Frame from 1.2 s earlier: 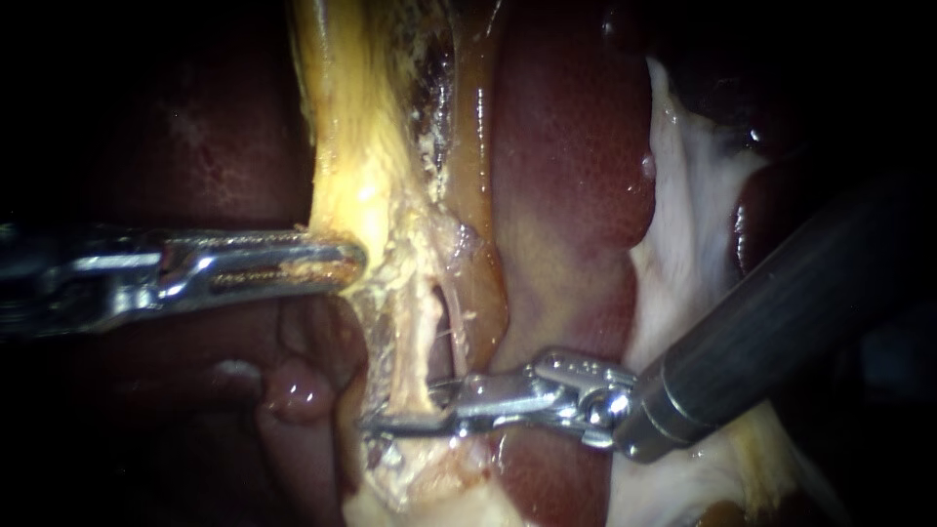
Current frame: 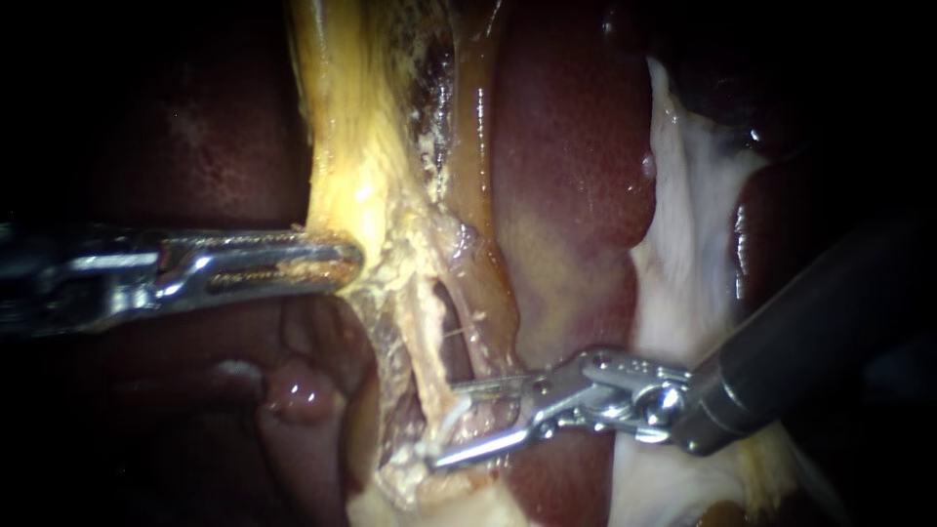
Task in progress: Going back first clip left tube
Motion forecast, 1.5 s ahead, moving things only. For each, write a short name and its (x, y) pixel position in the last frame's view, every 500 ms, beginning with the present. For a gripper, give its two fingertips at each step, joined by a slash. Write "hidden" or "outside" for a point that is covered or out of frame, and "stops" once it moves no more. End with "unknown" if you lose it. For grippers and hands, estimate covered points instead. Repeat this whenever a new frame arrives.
white surgical clip: (441, 426) (416, 417) stops
left gripper: (359, 253)/(356, 275) (357, 253)/(354, 275) (359, 252)/(356, 274) (382, 256)/(379, 277)
right gripper: (419, 392)/(430, 464) (477, 350)/(490, 429) (526, 290)/(536, 379) (530, 244)/(537, 348)

